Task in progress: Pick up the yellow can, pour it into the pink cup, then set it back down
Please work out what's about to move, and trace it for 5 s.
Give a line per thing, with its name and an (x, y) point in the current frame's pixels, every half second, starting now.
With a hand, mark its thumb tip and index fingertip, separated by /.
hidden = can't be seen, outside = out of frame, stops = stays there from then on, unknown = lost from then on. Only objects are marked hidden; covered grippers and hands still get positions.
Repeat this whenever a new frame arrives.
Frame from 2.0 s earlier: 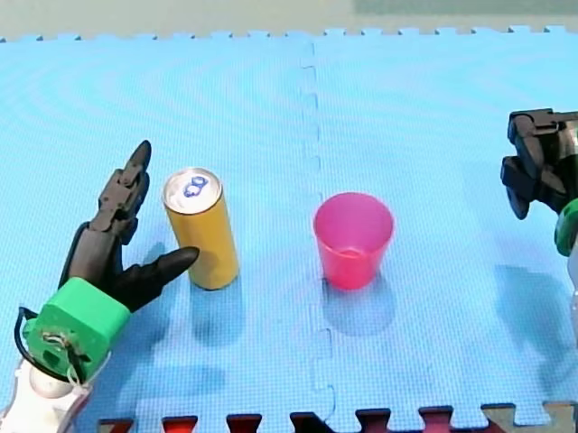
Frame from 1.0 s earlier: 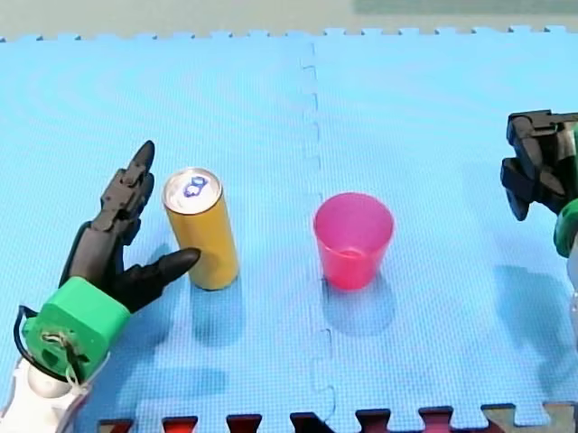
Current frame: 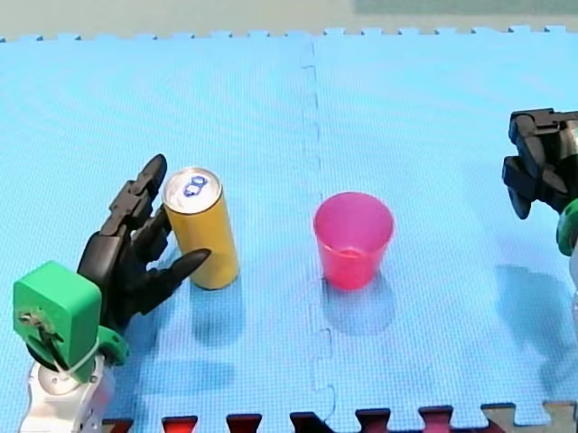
yellow can: (202, 231) (204, 229) (216, 231) (217, 231) (212, 226) (220, 202) (233, 165) (257, 137) (270, 131) (280, 126) (294, 137)
left robot hand: (209, 252)/(162, 157) (225, 254)/(189, 157) (238, 253)/(210, 156) (243, 240)/(215, 155) (241, 231)/(212, 160) (249, 208)/(221, 134) (263, 175)/(237, 95) (289, 153)/(263, 66) (304, 158)/(287, 66) (313, 165)/(308, 68) (324, 185)/(339, 90)
right robot hand: (524, 216)/(538, 173) (524, 216)/(539, 172) (525, 217)/(540, 174) (525, 219)/(540, 176) (525, 219)/(540, 176) (520, 219)/(536, 176) (513, 219)/(529, 177) (508, 218)/(524, 177) (504, 221)/(520, 179) (500, 223)/(516, 182) (499, 225)/(515, 183)

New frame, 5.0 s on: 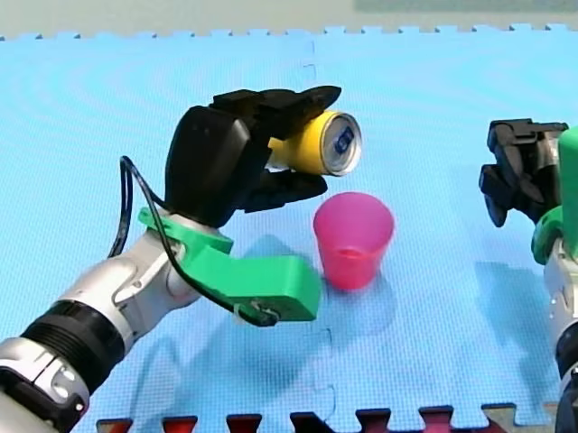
yellow can: (294, 138) (290, 129) (288, 127) (290, 127) (272, 132) (250, 139) (231, 174) (207, 210) (204, 225) (210, 230) (215, 235)
left robot hand: (325, 186)/(339, 90) (315, 181)/(343, 90) (310, 178)/(342, 91) (312, 178)/(346, 92) (302, 177)/(315, 83) (290, 173)/(272, 77) (271, 204)/(243, 112) (239, 224)/(204, 143) (233, 233)/(197, 156) (238, 237)/(202, 161) (243, 244)/(209, 167)
right robot hand: (499, 225)/(515, 183) (498, 226)/(514, 184) (498, 226)/(513, 184) (499, 226)/(516, 183) (503, 225)/(518, 182) (505, 225)/(521, 182) (507, 225)/(523, 183) (509, 226)/(525, 184) (509, 225)/(525, 182) (511, 224)/(527, 181) (515, 223)/(531, 180)

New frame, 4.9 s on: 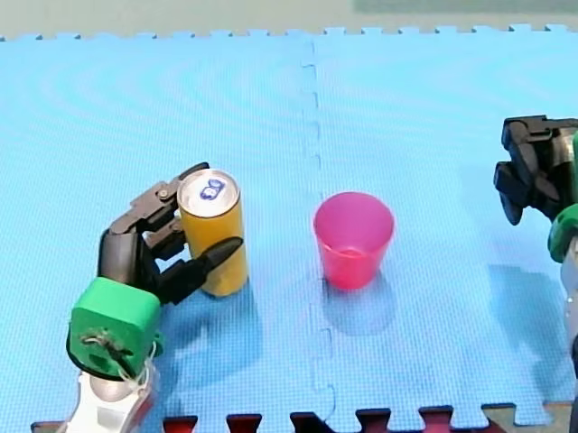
yellow can: (214, 234) (219, 240) (217, 244) (201, 239) (195, 238) stops
left robot hand: (241, 241)/(207, 165) (253, 257)/(219, 176) (250, 261)/(213, 178) (222, 243)/(186, 174) (209, 237)/(168, 168) (219, 246)/(168, 162) (226, 256)/(169, 162) (215, 260)/(160, 167) (192, 271)/(135, 179) (184, 274)/(126, 182) (188, 274)/(134, 180)

